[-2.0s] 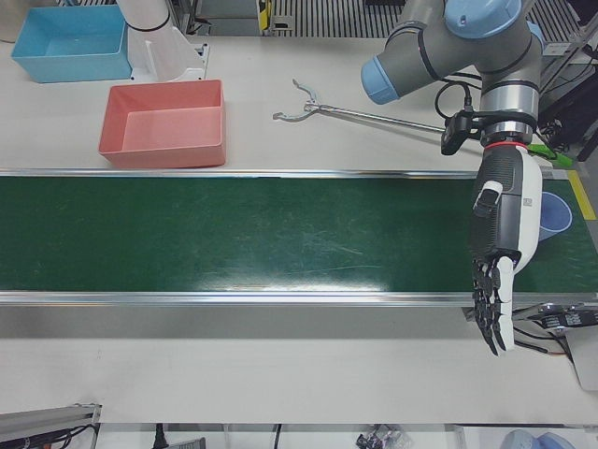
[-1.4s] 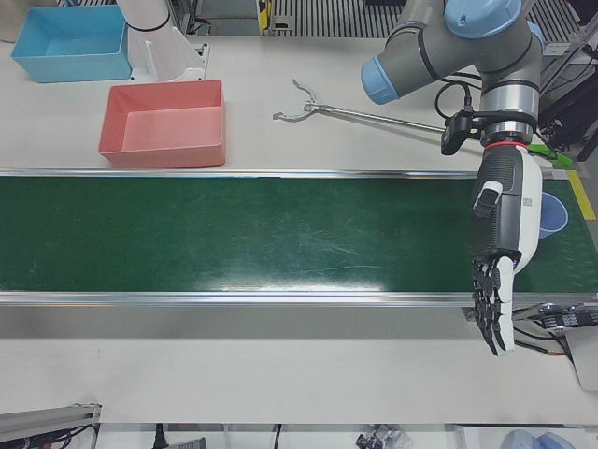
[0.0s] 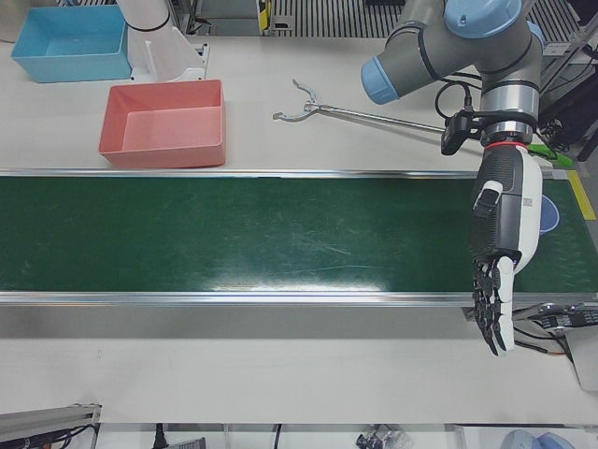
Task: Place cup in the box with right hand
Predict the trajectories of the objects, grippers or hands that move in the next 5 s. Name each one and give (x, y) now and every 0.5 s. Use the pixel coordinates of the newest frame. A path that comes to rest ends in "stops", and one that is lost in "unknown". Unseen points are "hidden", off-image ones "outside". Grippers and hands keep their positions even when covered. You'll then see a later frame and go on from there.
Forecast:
blue plastic cup: (530, 218) (527, 218) (523, 218) (520, 218) (518, 218) (516, 218) hidden hidden hidden hidden hidden

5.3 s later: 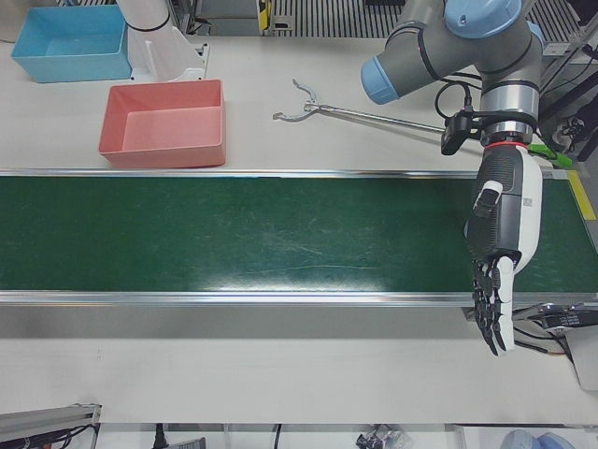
blue plastic cup: (494, 218) (491, 218) (488, 218) (485, 218) (482, 218) (480, 218) (476, 218) (473, 218) (470, 218) (468, 218) (465, 218)

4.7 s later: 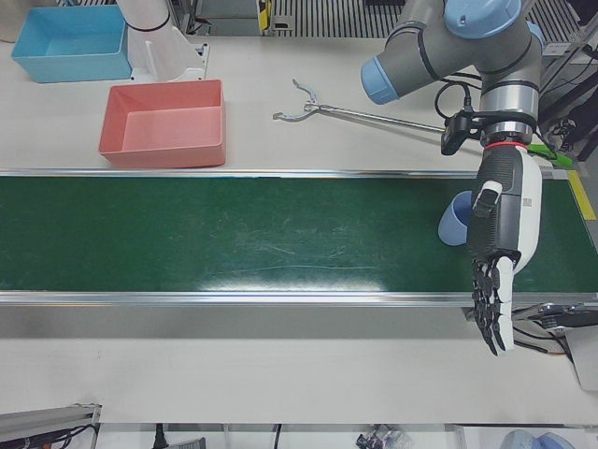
blue plastic cup: (467, 218) (464, 217) (460, 217) (458, 217) (455, 217) (452, 217) (448, 217) (445, 217) (442, 217) (440, 217) (437, 217)

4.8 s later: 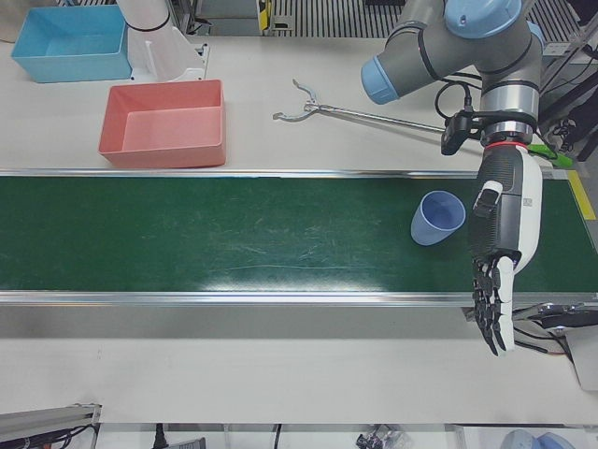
blue plastic cup: (438, 217) (434, 217) (429, 217) (426, 217) (422, 217) (420, 217) (418, 217) (414, 217) (410, 217) (407, 217) (404, 217)

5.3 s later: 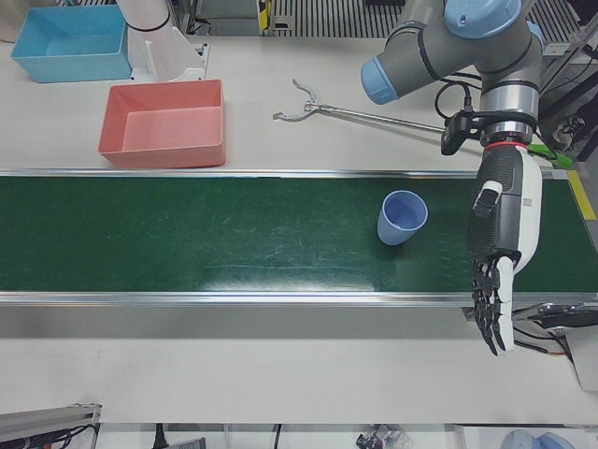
blue plastic cup: (403, 217) (399, 217) (395, 217) (393, 217) (390, 217) (386, 217) (383, 217) (379, 217) (376, 217) (374, 217) (371, 217)

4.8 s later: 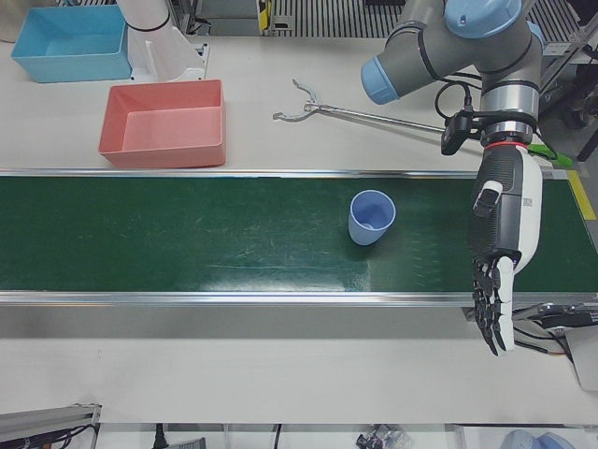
blue plastic cup: (372, 217) (369, 217) (365, 217) (362, 217) (359, 217) (356, 217) (353, 217) (350, 217) (347, 217) (343, 217) (339, 217)

